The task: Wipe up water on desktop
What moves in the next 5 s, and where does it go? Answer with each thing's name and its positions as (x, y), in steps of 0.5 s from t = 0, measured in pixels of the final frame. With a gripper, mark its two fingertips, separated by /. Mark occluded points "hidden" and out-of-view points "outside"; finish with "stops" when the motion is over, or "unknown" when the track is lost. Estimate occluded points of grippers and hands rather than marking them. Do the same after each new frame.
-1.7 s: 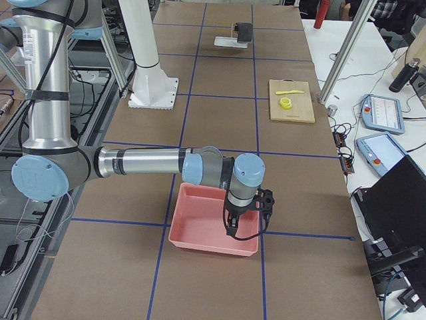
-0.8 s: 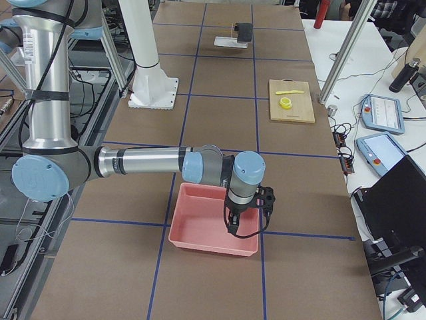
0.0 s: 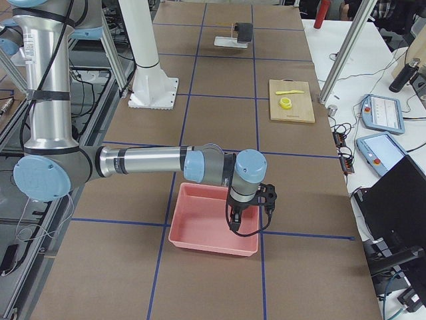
robot's left gripper: outside outside outside outside outside outside outside outside (246, 6)/(248, 10) (244, 18)/(246, 22) (240, 23)/(242, 26)
robot's right gripper: (235, 202)/(233, 225) (234, 202)/(232, 225) (235, 201)/(233, 225) (235, 200)/(233, 223) (236, 199)/(234, 222) (238, 196)/(237, 220) (238, 195)/(238, 218) stops

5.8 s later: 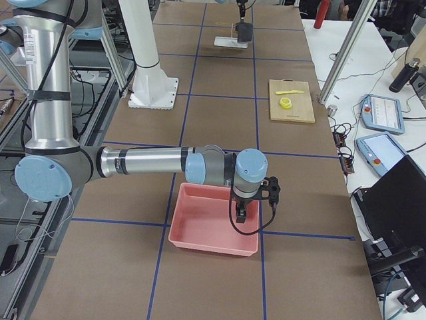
dark grey cloth: (244, 32) (244, 32) (244, 32) (244, 32) (244, 32) (244, 32) (244, 30) (244, 29) (247, 23) (250, 18) (253, 27)
robot's left gripper: (240, 25)/(240, 25) (240, 25)/(240, 25) (240, 22)/(241, 25) (240, 23)/(241, 26) (238, 25)/(239, 28) (238, 27)/(238, 28) (237, 26)/(237, 27) (237, 25)/(237, 26) (241, 18)/(241, 18) (249, 10)/(249, 10) (255, 14)/(255, 14)
robot's right gripper: (240, 193)/(239, 216) (240, 193)/(239, 216) (240, 193)/(240, 216) (240, 192)/(240, 216) (241, 192)/(240, 215) (241, 190)/(240, 214) (241, 189)/(240, 212) (242, 188)/(240, 211) (242, 187)/(241, 211) (243, 178)/(243, 201) (248, 153)/(252, 174)

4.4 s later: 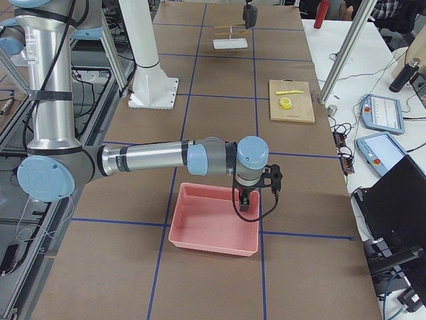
dark grey cloth: (250, 16) (252, 25) (255, 33) (252, 45) (247, 58) (243, 70) (238, 77) (235, 82) stops
robot's left gripper: (246, 11)/(246, 11) (254, 11)/(255, 11) (254, 26)/(254, 26) (249, 40)/(249, 40) (243, 55)/(244, 55) (237, 65)/(237, 65) (232, 72)/(233, 72) stops
robot's right gripper: (242, 182)/(242, 205) (245, 161)/(248, 183) (252, 128)/(260, 146) (244, 102)/(256, 117) (235, 86)/(249, 96) (227, 78)/(241, 87) (224, 77)/(238, 85) (223, 77)/(237, 85) stops

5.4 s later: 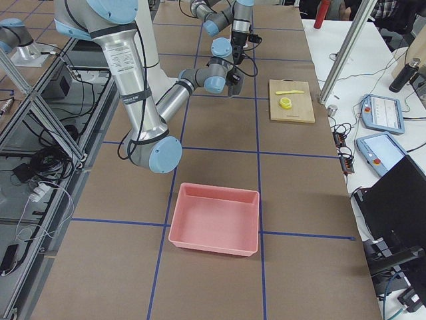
dark grey cloth: (235, 83) (235, 83) (235, 83) (233, 89) (230, 98) (228, 113) (227, 128) (226, 144) (220, 135) (214, 125) (213, 123)
robot's left gripper: (232, 74)/(232, 74) (232, 74)/(232, 74) (232, 74)/(232, 75) (230, 76)/(233, 77) (242, 61)/(251, 63) (251, 41)/(258, 42) (257, 12)/(262, 15) outside/(258, 3) outside/(255, 2) outside outside
robot's right gripper: (224, 79)/(232, 84) (225, 80)/(231, 83) (228, 81)/(228, 82) (228, 81)/(228, 82) (226, 89)/(226, 89) (228, 113)/(228, 114) (228, 135)/(228, 135) (221, 134)/(221, 135) (219, 128)/(219, 129) (209, 114)/(209, 114) (214, 114)/(215, 115)

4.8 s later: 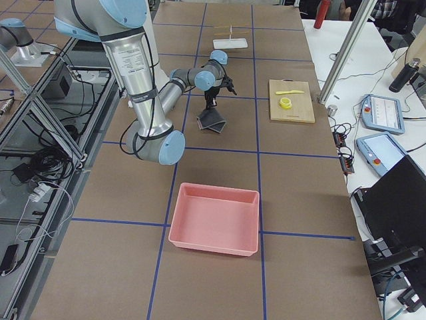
dark grey cloth: (211, 119) (217, 128) (222, 137) (228, 146) (220, 143) (211, 139) (202, 135) (212, 135) (229, 134) (247, 131) (261, 132)
robot's right gripper: (208, 109)/(208, 110) (227, 126)/(227, 126) (242, 139)/(243, 140) (235, 138)/(235, 139) (210, 130)/(210, 131) (188, 126)/(188, 127) (196, 124)/(196, 124) (220, 128)/(220, 128) (241, 131)/(241, 132) (260, 124)/(260, 125) (259, 117)/(259, 118)

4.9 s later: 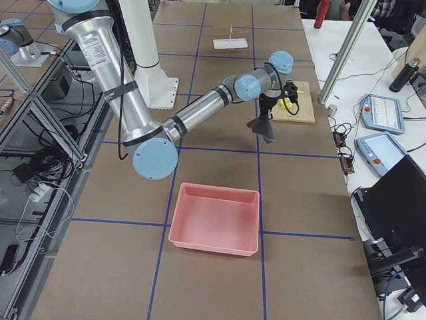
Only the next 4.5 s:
dark grey cloth: (263, 129) (246, 154) (230, 180) (216, 202) (217, 208) (217, 213) stops
robot's right gripper: (261, 118)/(261, 119) (245, 129)/(245, 129) (222, 174)/(222, 175) (213, 191)/(213, 192) (213, 186)/(215, 200) (227, 177)/(234, 198) (237, 177)/(243, 199) (237, 188)/(239, 211) (236, 196)/(237, 220) (239, 194)/(239, 218)

